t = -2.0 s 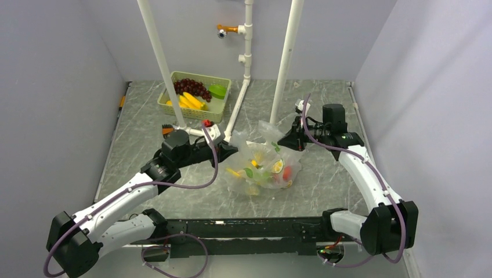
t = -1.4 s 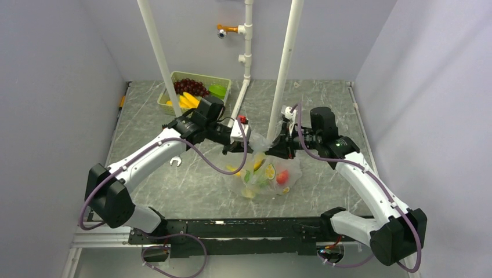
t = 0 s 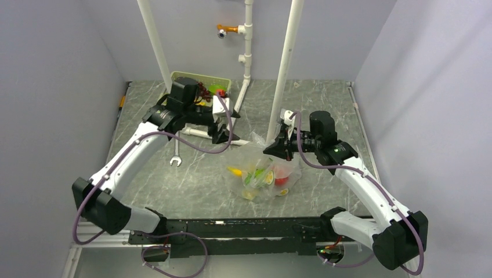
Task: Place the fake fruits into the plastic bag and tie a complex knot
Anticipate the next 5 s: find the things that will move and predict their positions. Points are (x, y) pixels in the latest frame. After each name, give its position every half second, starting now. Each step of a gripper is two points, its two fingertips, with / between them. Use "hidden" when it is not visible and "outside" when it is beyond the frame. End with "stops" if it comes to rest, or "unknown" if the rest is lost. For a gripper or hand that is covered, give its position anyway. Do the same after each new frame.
robot's left gripper: (240, 117)/(240, 138) (256, 135)/(254, 144) (254, 137)/(254, 137) (253, 140)/(253, 140) (256, 169)/(256, 169) (250, 156)/(250, 156) (261, 161)/(261, 161) (261, 149)/(261, 149) (259, 158)/(259, 158) (261, 157)/(261, 157) (262, 154)/(262, 154)
robot's right gripper: (263, 151)/(263, 150) (263, 152)/(263, 151) (263, 156)/(263, 154) (262, 152)/(262, 152) (261, 152)/(261, 152) (260, 149)/(260, 149) (262, 152)/(262, 152) (260, 149)/(260, 149) (281, 132)/(287, 128) (273, 160)/(275, 158) (256, 168)/(259, 163)

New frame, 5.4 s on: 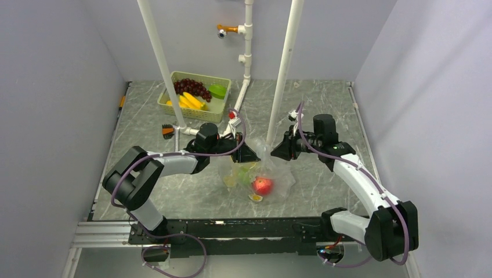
robot's left gripper: (260, 159)/(260, 159) (262, 159)/(262, 159) (261, 163)/(261, 163) (262, 160)/(262, 160) (260, 162)/(260, 162) (260, 163)/(260, 163) (259, 163)/(259, 163) (259, 163)/(259, 163) (259, 163)/(259, 163) (259, 163)/(259, 163) (253, 161)/(252, 165)
robot's right gripper: (270, 153)/(273, 150) (252, 170)/(258, 162) (243, 164)/(250, 156) (245, 162)/(252, 151) (265, 156)/(269, 152) (256, 155)/(258, 153) (253, 150)/(255, 147) (268, 156)/(271, 152) (258, 163)/(260, 159) stops

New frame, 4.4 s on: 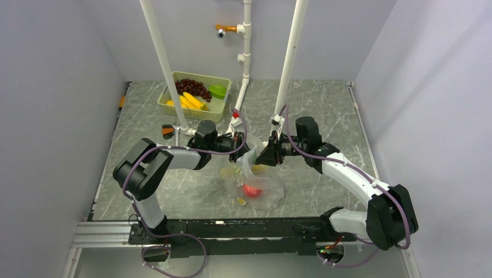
robot's left gripper: (259, 163)/(259, 163) (254, 161)/(253, 164) (227, 148)/(230, 160) (241, 155)/(244, 171) (242, 156)/(242, 156) (226, 153)/(226, 153) (215, 157)/(215, 157) (220, 161)/(220, 161) (220, 161)/(220, 161) (220, 160)/(220, 160) (212, 152)/(212, 152)
robot's right gripper: (254, 161)/(256, 158) (256, 160)/(256, 159) (257, 158)/(257, 158) (257, 158)/(257, 158) (259, 161)/(259, 161) (272, 159)/(273, 158) (283, 151)/(283, 151) (262, 163)/(263, 158) (259, 173)/(261, 166) (260, 170)/(260, 169) (271, 156)/(271, 156)

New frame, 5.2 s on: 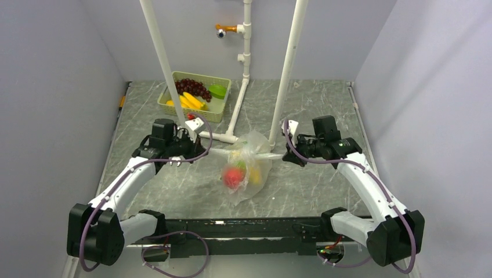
clear plastic bag of fake fruit: (246, 167) (248, 170) (246, 171) (245, 172) (245, 173) (245, 175) (245, 176) (247, 172) (253, 175) (259, 178) (262, 180)
robot's left gripper: (206, 152)/(206, 152) (207, 164)/(207, 164) (203, 149)/(206, 170) (214, 161)/(214, 166) (208, 155)/(208, 155) (207, 163)/(207, 163) (203, 175)/(203, 175) (203, 168)/(203, 168) (202, 154)/(202, 154) (188, 178)/(188, 178) (211, 153)/(212, 177)
robot's right gripper: (284, 159)/(285, 158) (288, 173)/(288, 173) (281, 179)/(286, 157) (270, 172)/(272, 163) (278, 160)/(278, 159) (283, 167)/(283, 166) (284, 177)/(284, 177) (287, 171)/(287, 170) (293, 158)/(293, 157) (309, 180)/(309, 180) (306, 171)/(306, 171)

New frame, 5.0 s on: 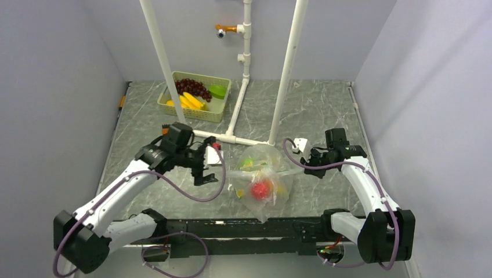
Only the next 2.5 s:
clear plastic bag of fake fruit: (262, 180) (258, 173) (243, 174) stops
robot's left gripper: (218, 156)/(217, 179) (220, 164)/(220, 164) (206, 174)/(206, 174) (196, 147)/(203, 169) (152, 123)/(171, 133) (150, 143)/(170, 147)
robot's right gripper: (305, 172)/(305, 172) (299, 171)/(299, 170) (284, 169)/(284, 168) (287, 167)/(298, 148) (309, 146)/(328, 135) (312, 157)/(331, 152)

